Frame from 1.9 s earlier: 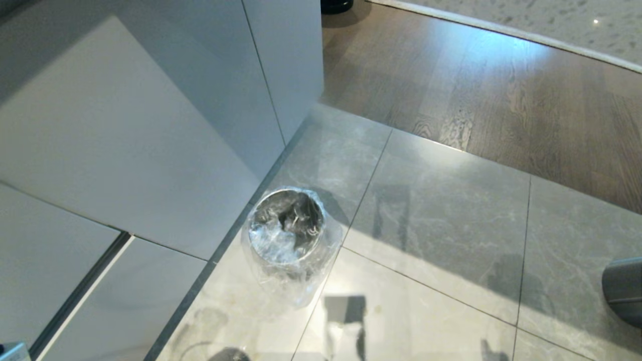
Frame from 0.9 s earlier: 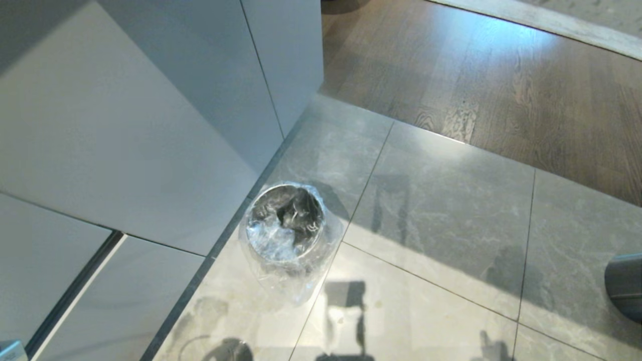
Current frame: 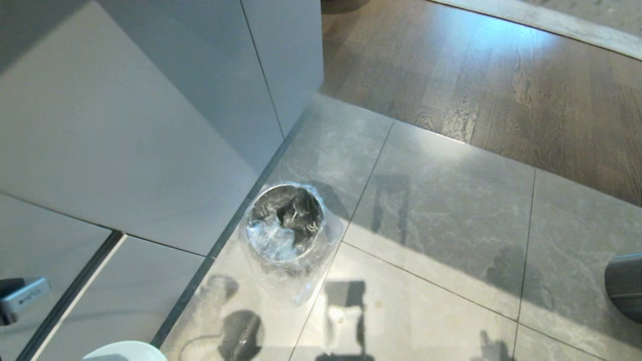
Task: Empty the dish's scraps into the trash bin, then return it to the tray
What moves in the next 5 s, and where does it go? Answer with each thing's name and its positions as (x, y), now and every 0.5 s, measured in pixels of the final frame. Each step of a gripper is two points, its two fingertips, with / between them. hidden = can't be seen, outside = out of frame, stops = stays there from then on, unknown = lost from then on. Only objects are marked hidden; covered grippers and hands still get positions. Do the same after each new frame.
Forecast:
light blue bowl: (124, 355) (124, 351) (134, 343) (169, 320) (213, 287) (252, 257) (269, 234) (277, 207) (280, 186) stops
orange food scraps: hidden (121, 356) (135, 350) (178, 332) (218, 296) (254, 262) (271, 236) (280, 207) (282, 186) (280, 181) (278, 182)
robot's left gripper: outside outside outside (142, 317)/(144, 317) (193, 287)/(195, 287) (220, 249)/(222, 250) (245, 224)/(247, 224) (252, 195)/(254, 196) (255, 179)/(257, 179) (252, 174)/(253, 174) (257, 183)/(259, 183)

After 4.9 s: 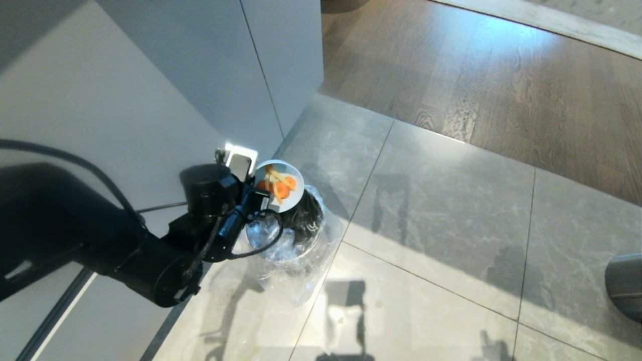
light blue bowl: (277, 186) (277, 181) (267, 174) (260, 158) (261, 158) (267, 167) (272, 175) (273, 177) (272, 175) (270, 163) (266, 145)
orange food scraps: (278, 183) (278, 180) (268, 173) (260, 159) hidden hidden hidden hidden (275, 178) (282, 193) (294, 216)
robot's left gripper: (253, 180)/(254, 180) (259, 178)/(261, 178) (243, 167)/(244, 167) (239, 151)/(241, 151) (230, 142)/(232, 143) (243, 150)/(244, 152) (258, 159)/(259, 161) (261, 159)/(262, 160) (267, 161)/(267, 162) (262, 150)/(263, 152) (254, 124)/(255, 125)

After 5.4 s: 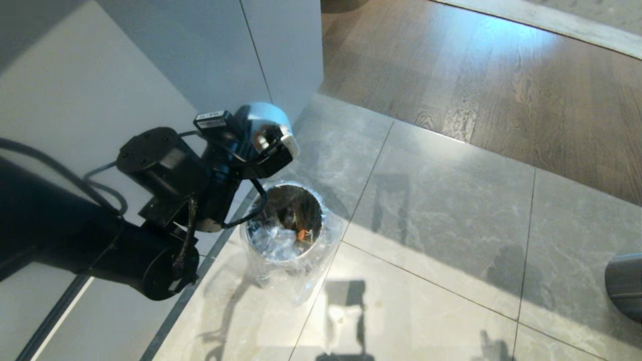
light blue bowl: (263, 130) (255, 127) (248, 123) (242, 105) (235, 104) (233, 94) (240, 97) (237, 133) (239, 183) (237, 215) (215, 219)
robot's left gripper: (252, 110)/(253, 112) (240, 113)/(241, 114) (231, 102)/(233, 104) (223, 85)/(225, 86) (212, 81)/(213, 82) (210, 76)/(212, 78) (211, 69)/(213, 71) (219, 120)/(221, 122) (213, 164)/(215, 165) (208, 199)/(209, 200) (182, 202)/(184, 203)

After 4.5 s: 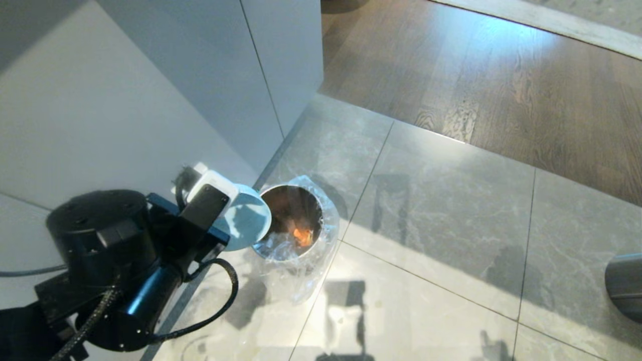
light blue bowl: (236, 217) (213, 219) (208, 254) (170, 310) (149, 330) (130, 349) (138, 355) (131, 356) (125, 356) (110, 354) (92, 354)
robot's left gripper: (206, 200)/(208, 201) (181, 203)/(183, 204) (186, 235)/(188, 236) (139, 295)/(141, 296) (113, 342)/(115, 343) (95, 360)/(97, 360) outside outside outside outside outside

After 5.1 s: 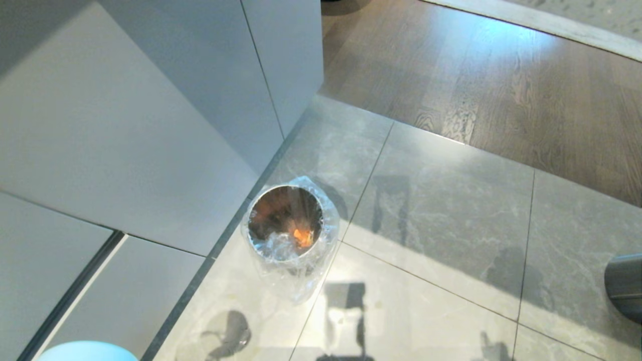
orange food scraps: (302, 237) (302, 237) (302, 237) (302, 237) (302, 238) (303, 243) (304, 255) (305, 267) (306, 277) (306, 283) (306, 285)

